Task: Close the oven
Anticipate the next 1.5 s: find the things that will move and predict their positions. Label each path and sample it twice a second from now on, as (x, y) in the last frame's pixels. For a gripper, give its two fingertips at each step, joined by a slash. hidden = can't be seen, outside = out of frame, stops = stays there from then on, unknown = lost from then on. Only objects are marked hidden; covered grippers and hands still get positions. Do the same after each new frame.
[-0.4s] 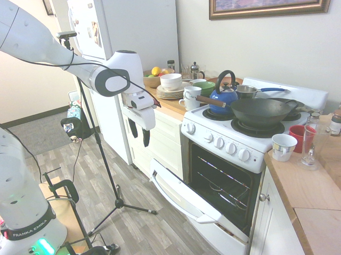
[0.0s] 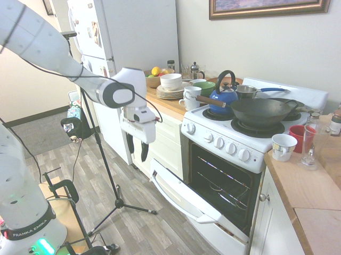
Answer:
gripper: (144, 160)/(134, 153) (149, 188)/(141, 180) (167, 195)/(160, 186) (173, 189)/(166, 181)

